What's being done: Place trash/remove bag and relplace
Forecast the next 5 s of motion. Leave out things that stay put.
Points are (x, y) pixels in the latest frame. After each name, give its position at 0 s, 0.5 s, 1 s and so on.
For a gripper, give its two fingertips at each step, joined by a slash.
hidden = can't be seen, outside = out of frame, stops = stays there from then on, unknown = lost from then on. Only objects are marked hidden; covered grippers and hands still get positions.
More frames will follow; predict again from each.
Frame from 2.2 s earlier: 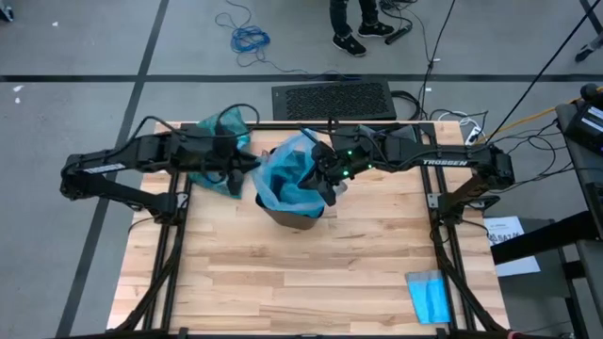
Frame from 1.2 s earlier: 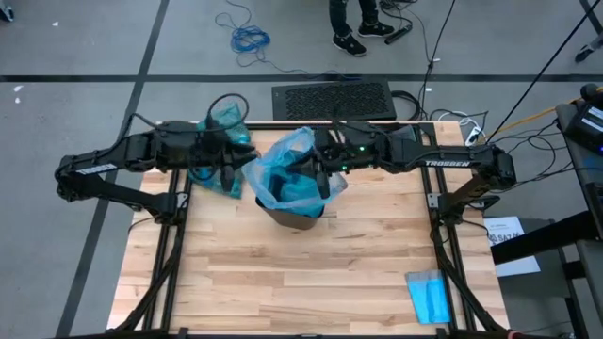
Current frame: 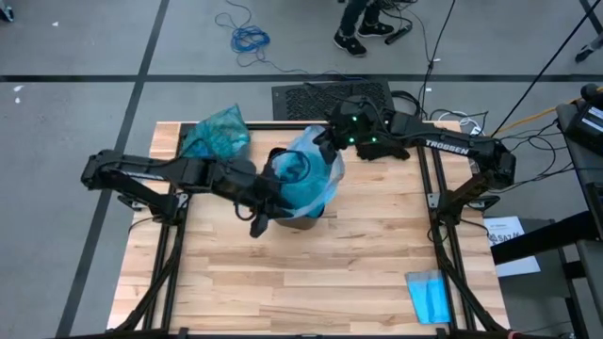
robot's left gripper: (293, 208)/(292, 215) (296, 219)/(296, 226) (297, 216)/(298, 223) (287, 207)/(288, 214) (288, 180)/(290, 186) (283, 168)/(285, 174) (278, 155)/(280, 161) (265, 140)/(268, 145) (268, 139)/(271, 145) (260, 137)/(263, 142) (279, 144)/(279, 147)
robot's right gripper: (313, 140)/(313, 140) (321, 150)/(321, 150) (322, 160)/(322, 160) (330, 147)/(330, 147) (319, 169)/(319, 169) (314, 180)/(314, 180) (319, 204)/(319, 204) (319, 207)/(319, 207) (309, 182)/(309, 182) (311, 205)/(311, 205) (310, 200)/(310, 200)

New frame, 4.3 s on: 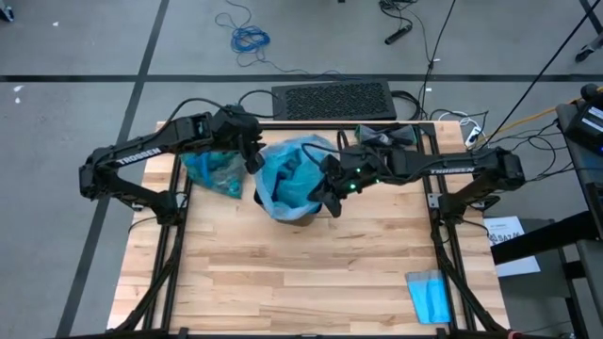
small dark trash bin: (291, 187) (291, 187) (291, 187) (292, 187) (293, 187) (296, 185) (302, 182) stops
robot's left gripper: (262, 139)/(265, 145) (267, 125)/(269, 131) (287, 163)/(287, 165) (266, 145)/(267, 145) (263, 148)/(263, 148) (262, 159)/(262, 159) (271, 162)/(271, 162) (264, 160)/(264, 160) (253, 159)/(253, 159) (264, 157)/(264, 157) (282, 182)/(282, 182)
robot's right gripper: (307, 197)/(307, 197) (311, 203)/(311, 203) (309, 198)/(309, 198) (315, 211)/(315, 211) (317, 223)/(317, 223) (317, 217)/(317, 217) (320, 214)/(320, 214) (325, 214)/(325, 214) (332, 214)/(332, 214) (324, 175)/(324, 175) (323, 149)/(323, 149)

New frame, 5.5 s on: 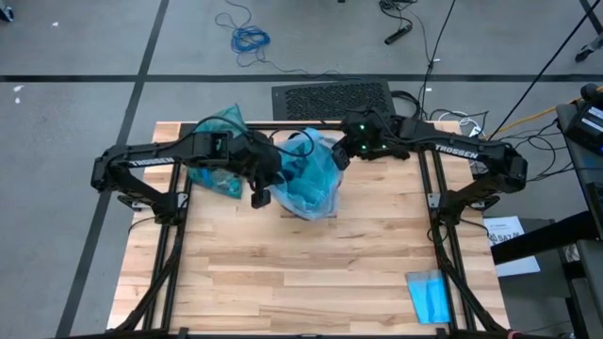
blue plastic bin liner: (305, 174) (303, 175) (305, 173) (305, 173) (305, 173) (303, 172) (304, 173) (301, 176) (298, 182) (294, 187) (289, 189)
small dark trash bin: (305, 182) (304, 182) (301, 182) (301, 182) (301, 182) (301, 182) (301, 182) (301, 185) (298, 187) (295, 189) (292, 191)
robot's left gripper: (283, 182)/(283, 182) (287, 152)/(287, 152) (285, 137)/(285, 137) (279, 144)/(279, 144) (274, 146)/(274, 146) (268, 170)/(268, 170) (267, 161)/(267, 161) (276, 170)/(276, 170) (263, 172)/(263, 172) (255, 178)/(255, 178) (246, 176)/(246, 176)
robot's right gripper: (332, 149)/(332, 149) (331, 152)/(331, 152) (330, 143)/(330, 143) (322, 147)/(322, 147) (323, 147)/(323, 147) (323, 148)/(323, 148) (323, 151)/(323, 151) (321, 155)/(321, 155) (323, 162)/(323, 162) (323, 170)/(323, 170) (324, 175)/(324, 175)

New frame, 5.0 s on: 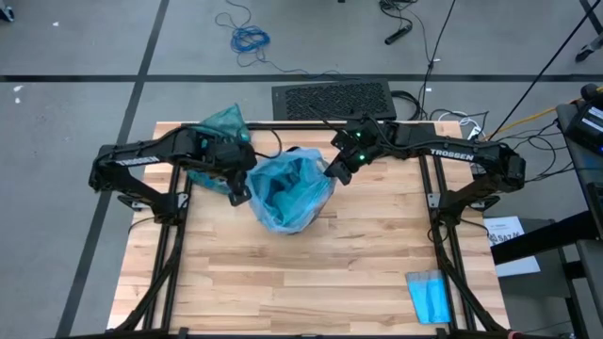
blue plastic bin liner: (289, 189) (290, 189) (291, 184) (293, 177) stops
robot's left gripper: (246, 176)/(246, 176) (243, 184)/(243, 184) (261, 168)/(261, 168) (264, 162)/(264, 162) (266, 162)/(266, 162) (266, 161)/(266, 161) (269, 160)/(269, 160) (269, 160)/(269, 160) (268, 160)/(268, 160) (271, 145)/(271, 145) (289, 163)/(289, 163)
robot's right gripper: (324, 175)/(324, 175) (324, 177)/(324, 177) (324, 174)/(324, 174) (331, 176)/(331, 176) (335, 179)/(335, 179) (331, 168)/(331, 168) (326, 149)/(326, 149) (328, 148)/(328, 148) (326, 154)/(326, 154) (328, 147)/(328, 147) (316, 172)/(316, 172)

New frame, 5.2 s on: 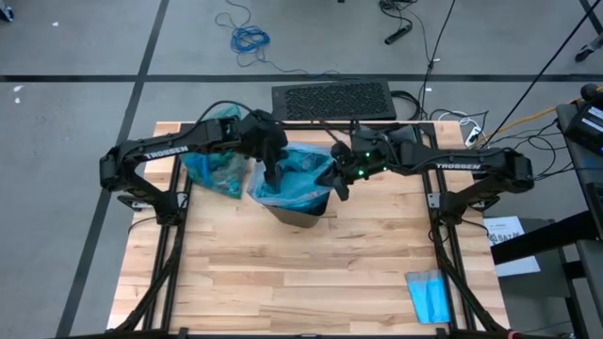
robot's left gripper: (287, 156)/(287, 156) (286, 154)/(286, 154) (285, 153)/(285, 153) (285, 152)/(285, 152) (283, 152)/(283, 152) (282, 152)/(282, 152) (281, 153)/(281, 153) (280, 174)/(280, 174) (264, 202)/(264, 202) stops
robot's right gripper: (315, 181)/(315, 181) (317, 200)/(317, 200) (321, 188)/(321, 188) (313, 206)/(313, 206) (317, 213)/(317, 213) (303, 202)/(303, 202) (312, 219)/(312, 219) stops

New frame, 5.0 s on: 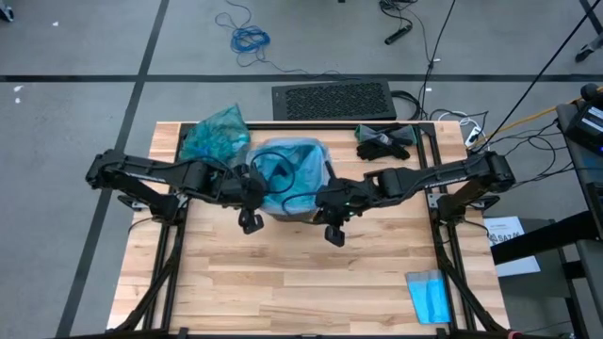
robot's left gripper: (264, 202)/(264, 202) (266, 208)/(266, 208) (263, 205)/(263, 205) (258, 159)/(258, 159) (247, 151)/(247, 151) (246, 158)/(246, 158) (260, 161)/(260, 161) (250, 161)/(250, 161) (245, 160)/(245, 160) (251, 171)/(251, 171) (255, 181)/(255, 181)
robot's right gripper: (315, 222)/(315, 222) (311, 211)/(311, 211) (308, 212)/(308, 212) (308, 207)/(308, 207) (307, 205)/(307, 205) (307, 204)/(307, 204) (312, 200)/(312, 200) (315, 199)/(315, 199) (314, 198)/(314, 198) (314, 197)/(314, 197) (320, 198)/(320, 198)

